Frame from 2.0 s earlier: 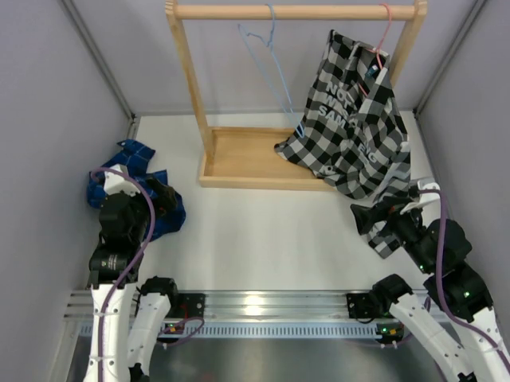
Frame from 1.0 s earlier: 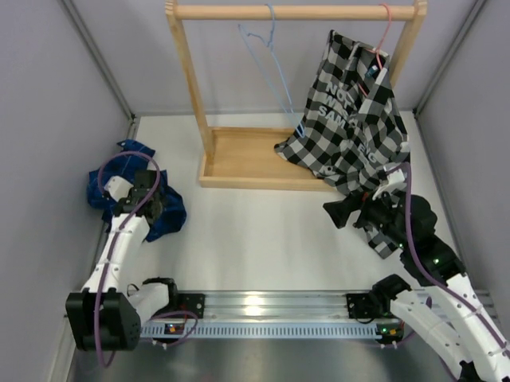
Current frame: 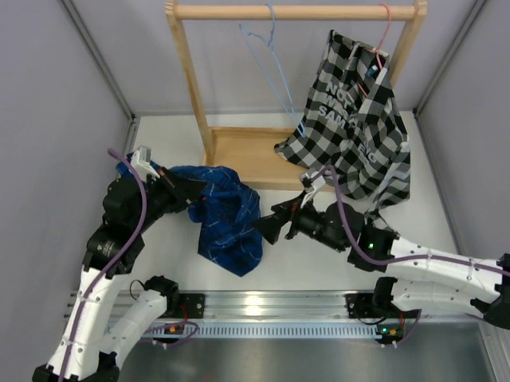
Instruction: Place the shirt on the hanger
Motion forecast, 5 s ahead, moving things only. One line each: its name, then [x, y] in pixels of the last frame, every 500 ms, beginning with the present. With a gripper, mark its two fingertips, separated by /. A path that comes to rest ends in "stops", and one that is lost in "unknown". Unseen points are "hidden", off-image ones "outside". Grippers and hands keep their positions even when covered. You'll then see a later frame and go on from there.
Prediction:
blue plaid shirt: [214, 210] [214, 211] [214, 211] [241, 189] [274, 220] [281, 227] [280, 225] [280, 226] [266, 220] [268, 223] [270, 222]
robot's left gripper: [205, 183]/[206, 182] [206, 185]/[206, 184] [204, 187]/[208, 184] [170, 139]/[196, 146] [217, 189]/[233, 203] [256, 226]/[274, 244] [238, 230]/[261, 242] [228, 207]/[228, 207] [208, 162]/[208, 162] [193, 163]/[221, 158] [224, 215]/[245, 218]
robot's right gripper: [251, 221]/[271, 207] [233, 211]/[253, 203] [237, 202]/[238, 202] [244, 141]/[244, 141] [271, 187]/[272, 186] [300, 188]/[300, 188] [315, 185]/[315, 185] [306, 197]/[306, 197] [286, 213]/[286, 213] [287, 208]/[287, 208] [288, 196]/[289, 196]

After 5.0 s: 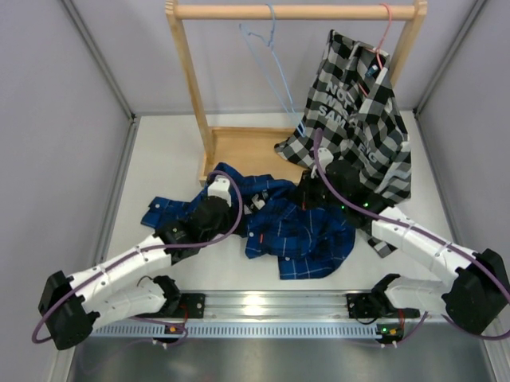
robot's left gripper: [224, 215]/[245, 218] [228, 205]/[230, 205] [237, 184]/[237, 184] [248, 188]/[248, 188] [253, 193]/[254, 193] [251, 198]/[251, 198] [241, 200]/[247, 202] [236, 191]/[248, 195] [241, 196]/[252, 200] [245, 202]/[245, 202] [238, 203]/[238, 203]
robot's right gripper: [288, 196]/[289, 196] [287, 200]/[287, 200] [282, 207]/[292, 203] [302, 205]/[317, 200] [301, 203]/[311, 196] [282, 199]/[293, 186] [273, 189]/[273, 189] [274, 179]/[274, 178] [271, 182]/[271, 182] [266, 192]/[269, 189] [284, 169]/[305, 154]

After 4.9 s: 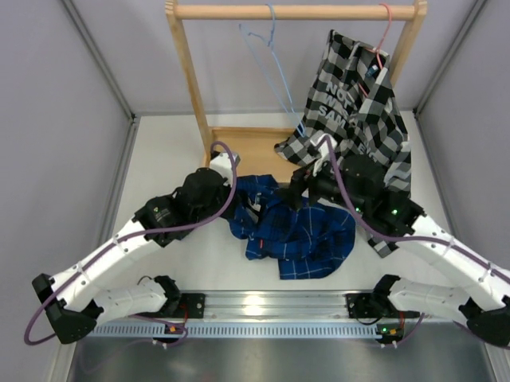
light blue wire hanger: [272, 72] [272, 72] [272, 70] [273, 68] [273, 68] [274, 66] [276, 65] [285, 85] [303, 174] [303, 205] [288, 201]
robot's left gripper: [239, 200]/[239, 200] [229, 205]/[229, 205] [221, 216]/[221, 216] [222, 217]/[222, 217] [221, 216]/[221, 216] [220, 216]/[220, 216] [220, 215]/[220, 215] [219, 209]/[219, 209] [230, 186]/[230, 186] [242, 181]/[242, 181] [251, 193]/[251, 193]
robot's right gripper: [275, 190]/[292, 174] [295, 110]/[314, 101] [283, 112]/[290, 108] [284, 107]/[291, 104] [288, 103]/[289, 103] [289, 98]/[290, 98] [287, 90]/[287, 90] [301, 112]/[301, 112] [333, 213]/[333, 213] [329, 237]/[329, 236] [306, 227]/[306, 227]

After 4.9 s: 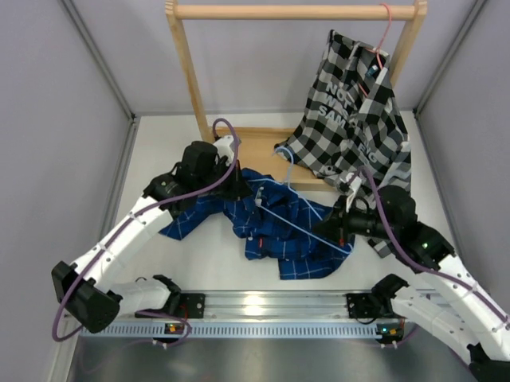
blue plaid shirt: [267, 221] [258, 219] [246, 219] [231, 221] [234, 222] [232, 218] [233, 220] [237, 225] stops
light blue wire hanger: [292, 202] [265, 197] [248, 194] [244, 194] [250, 199] [255, 198] [261, 206] [263, 216] [266, 219] stops
robot's left gripper: [251, 192]/[251, 192] [226, 193]/[226, 193] [203, 167]/[203, 167] [230, 190]/[230, 190] [244, 195]/[244, 196] [226, 161]/[251, 183] [245, 165]/[255, 200] [258, 179]/[261, 214] [236, 182]/[242, 215] [247, 197]/[248, 199] [250, 205]/[250, 210]
robot's right gripper: [310, 228]/[310, 228] [279, 218]/[279, 218] [267, 198]/[267, 198] [259, 213]/[259, 212] [260, 215]/[261, 214] [267, 216]/[267, 216] [271, 223]/[271, 223] [279, 232]/[279, 232] [285, 236]/[285, 236] [287, 239]/[287, 238] [283, 243]/[283, 242]

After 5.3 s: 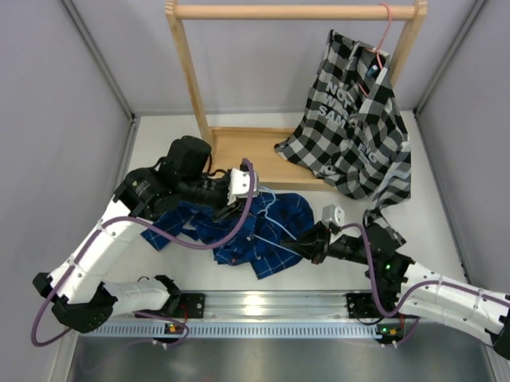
blue plaid shirt: [237, 228] [238, 227] [239, 226] [240, 221] [240, 220] [241, 220] [247, 219] [252, 219] [256, 218] [256, 221] [255, 224]
light blue wire hanger: [265, 224] [262, 219] [259, 204] [255, 171] [252, 169] [250, 167] [251, 178] [254, 184] [262, 182] [262, 187] [256, 194]
robot's left gripper: [253, 209]/[253, 215] [254, 218]/[254, 220] [247, 197]/[247, 198] [237, 173]/[238, 174] [237, 172]/[238, 173] [231, 173]/[232, 174] [233, 194]/[233, 196] [233, 201]/[234, 202] [241, 199]/[242, 200] [240, 203]/[241, 204] [241, 206]/[242, 207]
robot's right gripper: [280, 242]/[280, 242] [281, 238]/[281, 237] [291, 234]/[305, 206] [282, 221]/[300, 207] [257, 215]/[268, 208] [263, 202]/[263, 202] [289, 160]/[289, 160] [295, 161]/[295, 161] [305, 157]/[306, 157] [298, 178]/[299, 178] [293, 186]/[296, 186]

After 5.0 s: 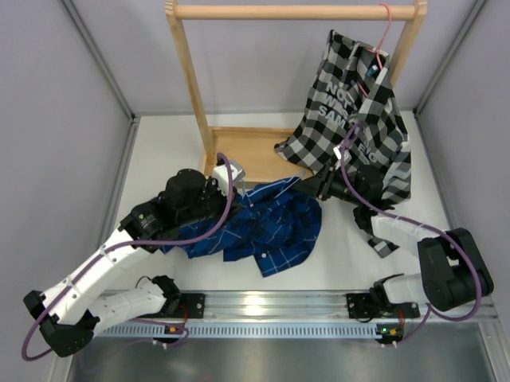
blue plaid shirt: [255, 224] [255, 225] [255, 225] [255, 225] [256, 223] [258, 217] [250, 204] [238, 208] [241, 233] [253, 241] [255, 242]
light blue wire hanger: [257, 194] [255, 195] [255, 195] [255, 197] [254, 190] [255, 183] [251, 158] [262, 151] [284, 206] [291, 225] [293, 225]
robot's left gripper: [242, 206]/[242, 207] [240, 206]/[241, 207] [240, 207]/[241, 207] [239, 211]/[240, 212] [237, 208]/[237, 209] [237, 202]/[238, 203] [237, 156]/[239, 156] [250, 141]/[251, 142] [272, 195]/[272, 197] [281, 214]/[281, 216] [281, 212]/[280, 219]
robot's right gripper: [293, 185]/[296, 185] [295, 190]/[299, 191] [291, 193]/[293, 194] [293, 188]/[293, 188] [297, 168]/[298, 168] [298, 150]/[298, 150] [284, 179]/[284, 179] [279, 208]/[284, 204] [308, 206]/[315, 193] [279, 208]/[279, 206] [278, 201]/[278, 200]

